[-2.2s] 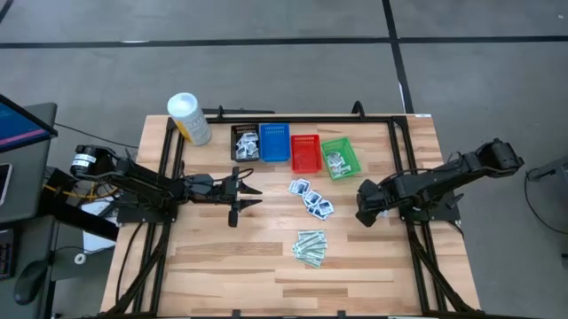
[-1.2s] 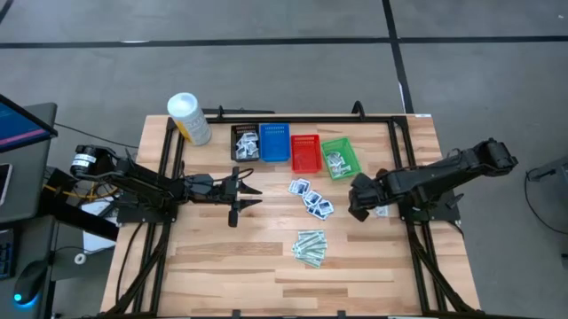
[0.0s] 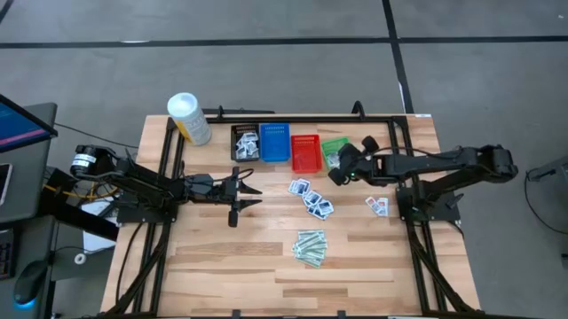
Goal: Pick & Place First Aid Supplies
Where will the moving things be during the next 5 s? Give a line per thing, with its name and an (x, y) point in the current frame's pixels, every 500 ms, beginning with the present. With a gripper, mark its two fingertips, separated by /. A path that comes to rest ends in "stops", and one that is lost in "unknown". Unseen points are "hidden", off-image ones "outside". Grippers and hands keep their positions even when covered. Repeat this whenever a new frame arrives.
small white and red sachet: (374, 205) (374, 205) (374, 205) (374, 205) hidden hidden hidden hidden hidden hidden (361, 199)
robot's right gripper: (341, 151)/(342, 150) (342, 153)/(347, 149) (344, 160)/(350, 154) (353, 180)/(358, 174) (360, 195)/(364, 190) (365, 200)/(371, 194) (367, 200)/(376, 193) (367, 200)/(373, 195) (369, 198)/(371, 197) (369, 198)/(369, 198) (361, 194)/(361, 194)

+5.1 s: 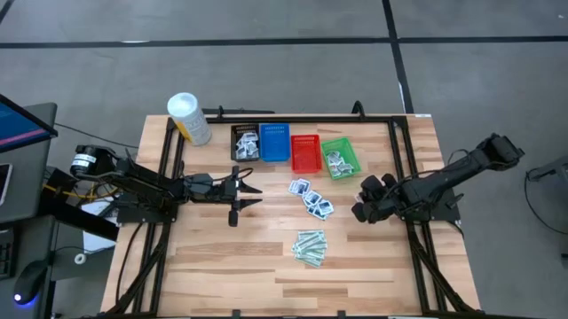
small white and red sachet: (361, 199) (358, 183) (346, 156) (347, 147) (343, 152) stops
robot's right gripper: (360, 193)/(360, 193) (354, 181)/(354, 181) (344, 146)/(344, 146) (346, 140)/(346, 140) (342, 147)/(347, 144) (363, 180)/(369, 176) (371, 205)/(377, 199) (382, 223)/(387, 217) (381, 221)/(384, 213) stops

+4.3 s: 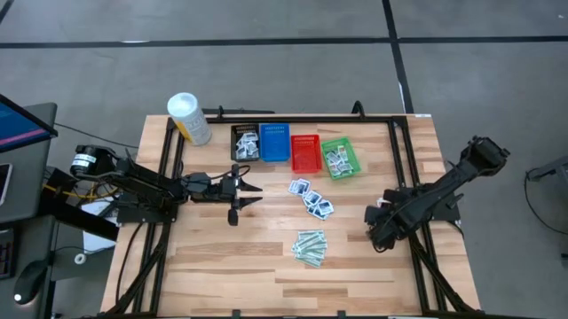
small white and red sachet: (382, 206) (382, 206) (381, 205) (373, 199) (366, 193) (357, 179) (347, 163) (342, 160) stops
robot's right gripper: (380, 221)/(382, 214) (383, 219)/(384, 212) (384, 215)/(384, 211) (384, 213)/(384, 213) (376, 204)/(376, 204) (362, 182)/(362, 182) (349, 167)/(349, 167) (348, 161)/(349, 157) (357, 177)/(360, 172) (374, 206)/(377, 201) (381, 216)/(383, 210)

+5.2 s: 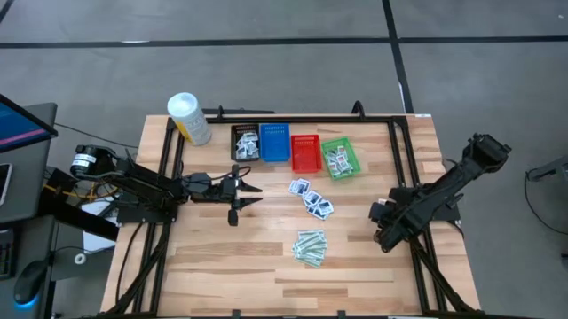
robot's right gripper: (380, 217)/(382, 211) (382, 216)/(384, 210) (380, 218)/(382, 212) (379, 219)/(381, 213) (380, 219)/(380, 219) (368, 221)/(368, 221) (366, 220)/(367, 217) (374, 221)/(378, 212) (376, 220)/(380, 213) (377, 219)/(377, 218) (358, 212)/(358, 212)

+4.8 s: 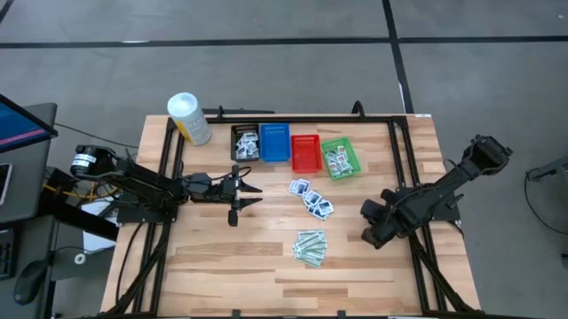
robot's left gripper: (263, 192)/(263, 199) (263, 192)/(263, 199) (263, 192)/(263, 199) (263, 192)/(263, 199) (263, 192)/(263, 199) (263, 192)/(263, 199) (263, 192)/(263, 199) (263, 189)/(263, 196) (282, 188)/(283, 195) (301, 190)/(302, 196) (300, 192)/(301, 198)
robot's right gripper: (368, 215)/(368, 215) (345, 201)/(345, 201) (326, 178)/(326, 178) (330, 161)/(330, 161) (332, 157)/(333, 157) (331, 161)/(334, 157) (320, 176)/(322, 171) (326, 204)/(328, 198) (337, 213)/(338, 207) (340, 219)/(341, 213) (340, 219)/(341, 213)

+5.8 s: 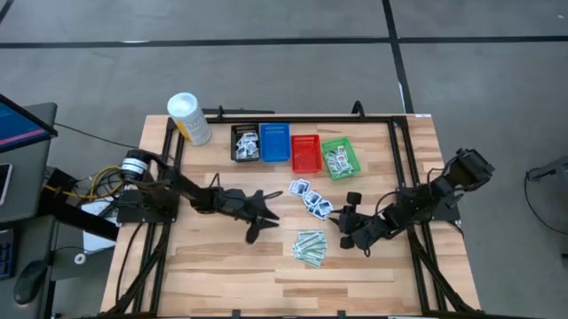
blue and white square packet: (325, 207) (325, 207) (325, 206) (325, 206) (325, 206) (324, 205) (324, 205) (324, 206) (321, 205) (313, 197) (307, 188)
robot's left gripper: (279, 220)/(279, 225) (272, 211)/(272, 218) stops
robot's right gripper: (329, 218)/(330, 212) (325, 213)/(326, 207) (322, 217)/(322, 211) (323, 217)/(322, 211) (324, 215)/(323, 210) (323, 215)/(323, 209) (323, 214)/(323, 210) (323, 213)/(323, 212) (319, 213)/(319, 213) (312, 206)/(312, 206) (303, 175)/(303, 175)

